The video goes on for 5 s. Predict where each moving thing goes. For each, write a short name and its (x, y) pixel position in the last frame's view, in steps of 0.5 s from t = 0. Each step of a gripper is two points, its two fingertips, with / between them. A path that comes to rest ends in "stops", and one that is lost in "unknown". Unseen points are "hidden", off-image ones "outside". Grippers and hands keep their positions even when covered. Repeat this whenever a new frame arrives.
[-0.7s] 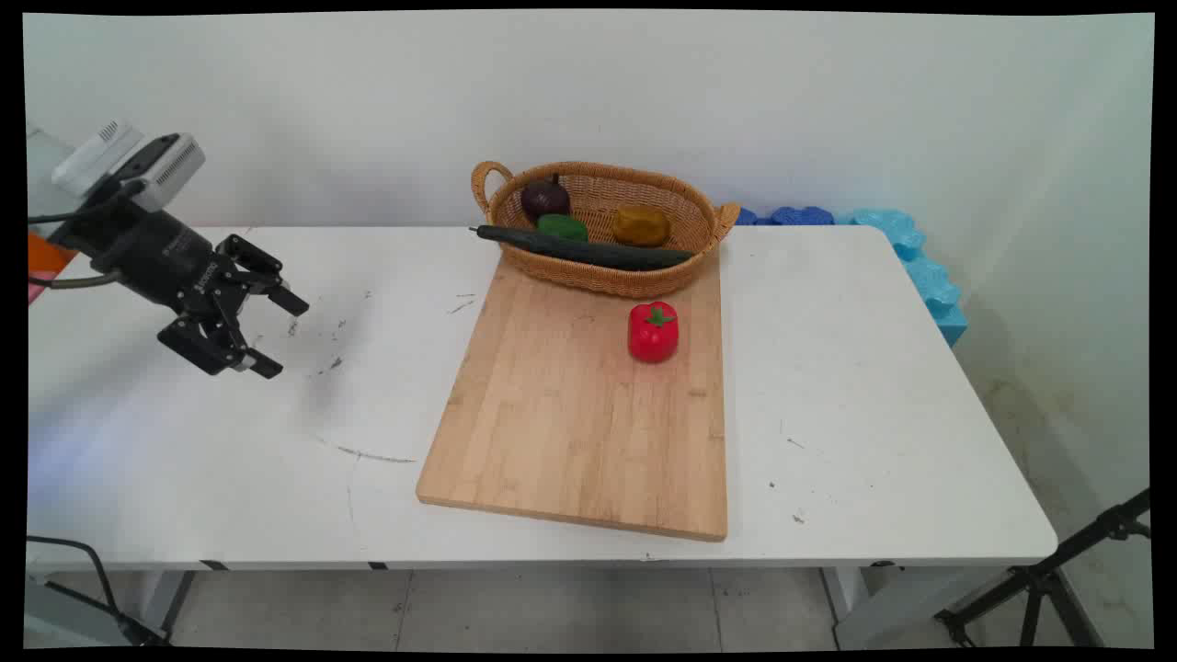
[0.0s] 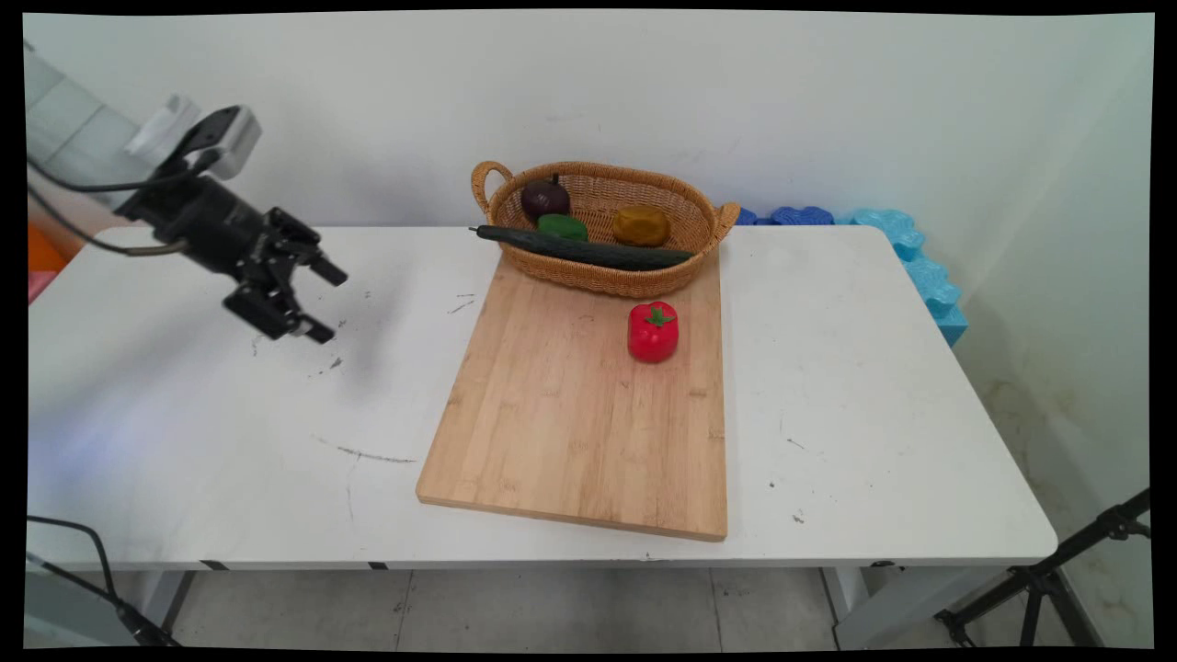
yellow-brown potato: (640, 226) (640, 226) (640, 226) (640, 226) (640, 226) (640, 226) (640, 226) (639, 223) (630, 206) (611, 196) (589, 210)
black robot gripper: (342, 279)/(329, 338) (412, 235)/(407, 289) (482, 191)/(486, 239) (527, 183)/(537, 225) (572, 178)/(586, 215) (612, 192)/(625, 226) (635, 204)/(647, 237) (640, 211)/(650, 234) (633, 198)/(640, 214) (615, 187)/(622, 205) (593, 199)/(601, 220)

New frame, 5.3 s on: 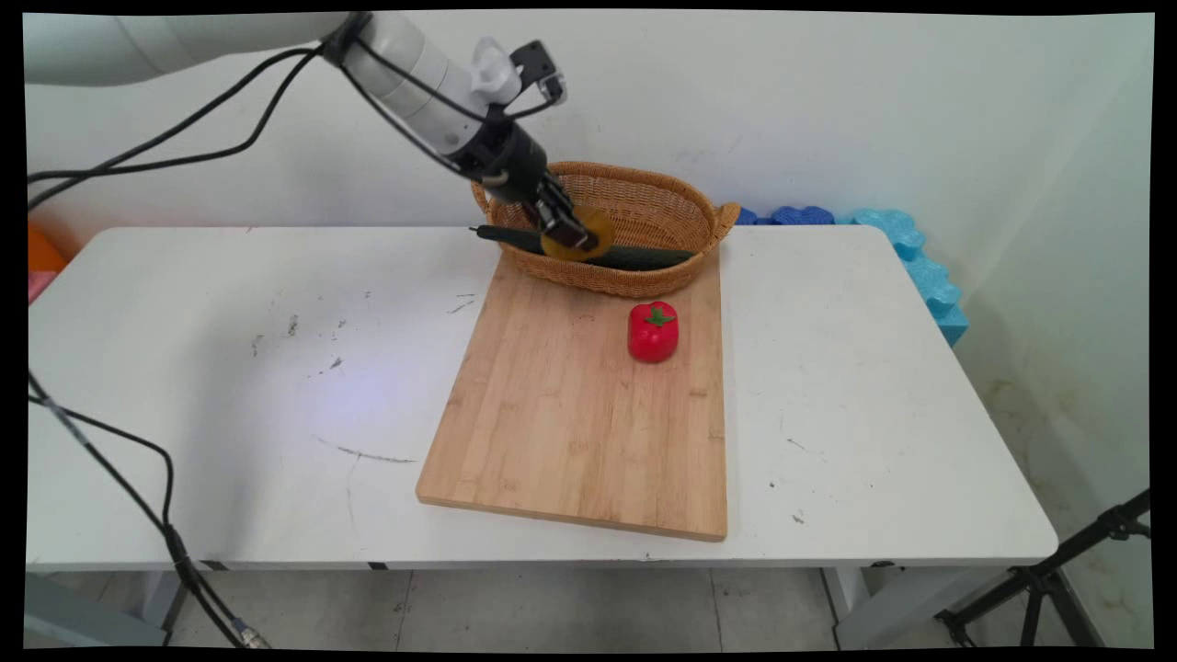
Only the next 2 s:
yellow-brown potato: (577, 235) (566, 281) (563, 314) (563, 333) (563, 342)
black robot gripper: (583, 222)/(590, 245) (573, 269)/(579, 290) (570, 303)/(576, 325) (571, 323)/(578, 345) (572, 333)/(579, 357)

